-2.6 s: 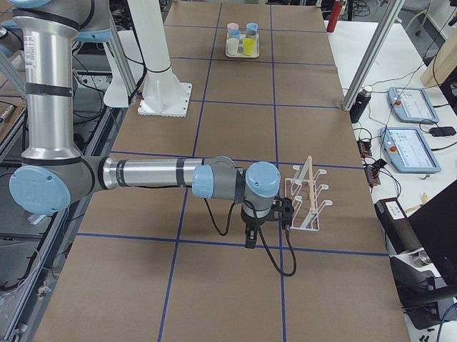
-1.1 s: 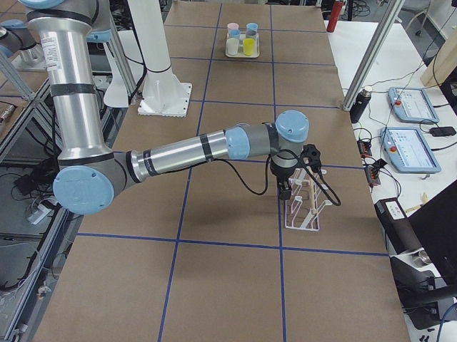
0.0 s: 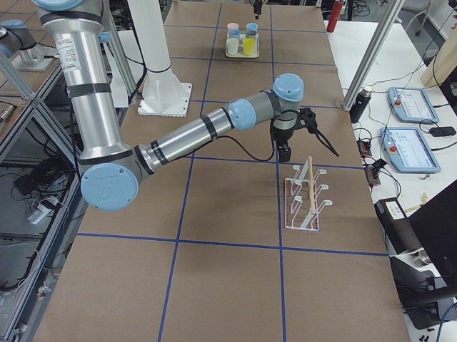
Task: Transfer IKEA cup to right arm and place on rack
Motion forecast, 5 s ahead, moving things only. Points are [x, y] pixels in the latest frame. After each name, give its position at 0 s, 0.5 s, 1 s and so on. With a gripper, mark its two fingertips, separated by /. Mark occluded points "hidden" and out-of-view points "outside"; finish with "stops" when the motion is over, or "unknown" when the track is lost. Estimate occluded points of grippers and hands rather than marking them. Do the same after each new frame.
light blue cup: [252, 30] [252, 30] [252, 30] [255, 28] [260, 23] [268, 19] [279, 17] [290, 14] [294, 17] [293, 22] [291, 23]
robot's left gripper: [258, 15]/[255, 19] [255, 21]/[252, 25] [254, 23]/[251, 27] [252, 27]/[251, 28] [255, 24]/[255, 24] [270, 9]/[270, 9] [284, 4]/[284, 4] [290, 8]/[290, 8] [290, 17]/[290, 17] [288, 26]/[288, 25] [288, 22]/[288, 22]
robot's right gripper: [274, 141]/[281, 161] [275, 139]/[282, 158] [275, 138]/[281, 157] [275, 138]/[281, 157] [275, 136]/[282, 156] [279, 128]/[286, 146] [291, 107]/[295, 125] [296, 77]/[296, 96] [292, 53]/[288, 73] [288, 35]/[283, 56] [288, 27]/[282, 48]

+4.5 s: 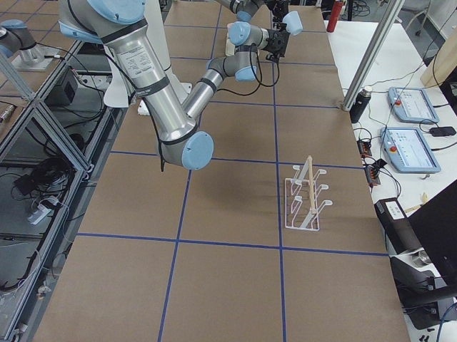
light blue cup: [293, 23] [291, 24] [288, 24] [286, 25] [285, 27] [283, 29] [283, 30] [288, 32] [292, 33] [306, 61] [311, 107]
robot's left gripper: [288, 25]/[288, 25] [287, 22]/[287, 22] [280, 28]/[280, 28] [278, 30]/[278, 29] [275, 32]/[275, 32] [274, 34]/[274, 33] [273, 34]/[273, 34] [270, 38]/[274, 31] [266, 43]/[275, 24] [268, 45]/[275, 27] [272, 43]/[278, 28]
robot's right gripper: [288, 34]/[283, 55] [287, 26]/[282, 47] [286, 23]/[279, 44] [287, 19]/[280, 40] [286, 19]/[279, 40] [286, 19]/[279, 40] [286, 20]/[279, 40] [287, 24]/[281, 39] [293, 24]/[288, 39] [309, 49]/[306, 65] [317, 100]/[317, 117]

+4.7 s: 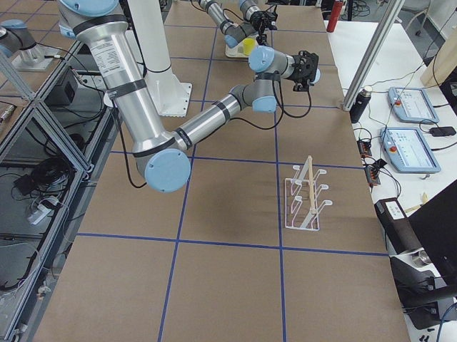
light blue cup: [313, 75] [310, 126] [303, 155] [296, 181] [297, 183] [298, 185] [299, 189] [301, 192] [300, 195] [299, 199] [297, 202]
robot's left gripper: [268, 46]/[275, 30] [273, 39]/[278, 25] stops
robot's right gripper: [315, 67]/[312, 84] [314, 120]/[315, 137] [308, 161]/[313, 175] [303, 176]/[308, 189] [302, 177]/[307, 189] [307, 177]/[313, 189] [306, 182]/[311, 194] [307, 184]/[312, 196] [306, 185]/[312, 197] [306, 184]/[312, 196] [304, 181]/[312, 197]

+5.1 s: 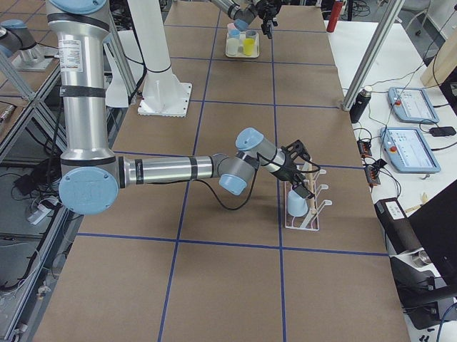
robot's left gripper: [270, 38]/[275, 27] [272, 34]/[276, 23] [273, 26]/[275, 19] [264, 21]/[263, 20] [255, 20]/[251, 24] [255, 23]/[249, 28] [256, 26]/[251, 30] [256, 27]/[252, 31] [256, 27]/[252, 31] [254, 30]/[249, 34] [252, 33]/[250, 35]
robot's right gripper: [304, 180]/[312, 196] [299, 160]/[308, 177] [291, 131]/[298, 149] [287, 115]/[291, 134] [286, 104]/[288, 124] stops

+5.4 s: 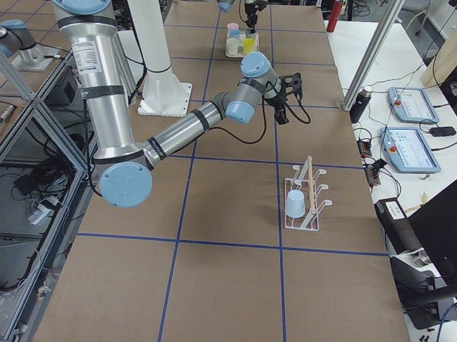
grey cup: [251, 37] [265, 27] [279, 21] [289, 25] [289, 30] [287, 34] [285, 32] [284, 31] [282, 34] [280, 38] [278, 41]
robot's left gripper: [252, 32]/[252, 32] [263, 19]/[263, 19] [279, 14]/[279, 14] [287, 21]/[287, 21] [287, 32]/[287, 32] [282, 39]/[282, 39] [279, 41]/[280, 40] [278, 38]/[278, 37] [276, 40]/[276, 39] [273, 44]/[273, 44] [272, 46]/[272, 45]
robot's right gripper: [285, 101]/[286, 121] [285, 101]/[286, 121] [286, 96]/[287, 116] [293, 79]/[291, 100] [295, 66]/[291, 87] [293, 55]/[288, 77] [293, 38]/[286, 60] [283, 33]/[277, 53] stops

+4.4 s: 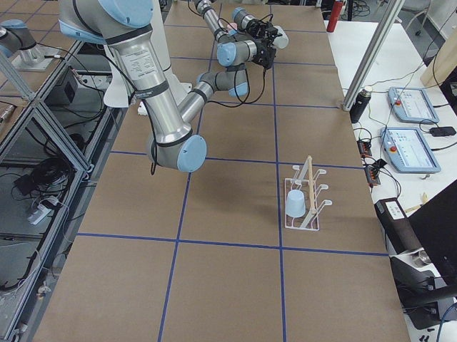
grey cup: [280, 38] [279, 40] [277, 43] [277, 44] [276, 44] [281, 44] [287, 43] [298, 53] [314, 75] [328, 114] [335, 153]
robot's left gripper: [273, 44]/[273, 43] [272, 45]/[272, 45] [270, 48]/[270, 47] [268, 48]/[269, 47] [268, 48]/[268, 48] [267, 50]/[269, 45] [263, 54]/[271, 36] [264, 53]/[272, 35] [270, 52]/[276, 34] stops
robot's right gripper: [281, 35]/[275, 54] [281, 32]/[275, 51] [281, 32]/[276, 51] [282, 33]/[276, 53] [282, 34]/[276, 52] [283, 35]/[278, 49] [288, 35]/[284, 49] [304, 37]/[300, 52] [320, 63]/[317, 79] [332, 108]/[332, 124] [343, 152]/[347, 167]

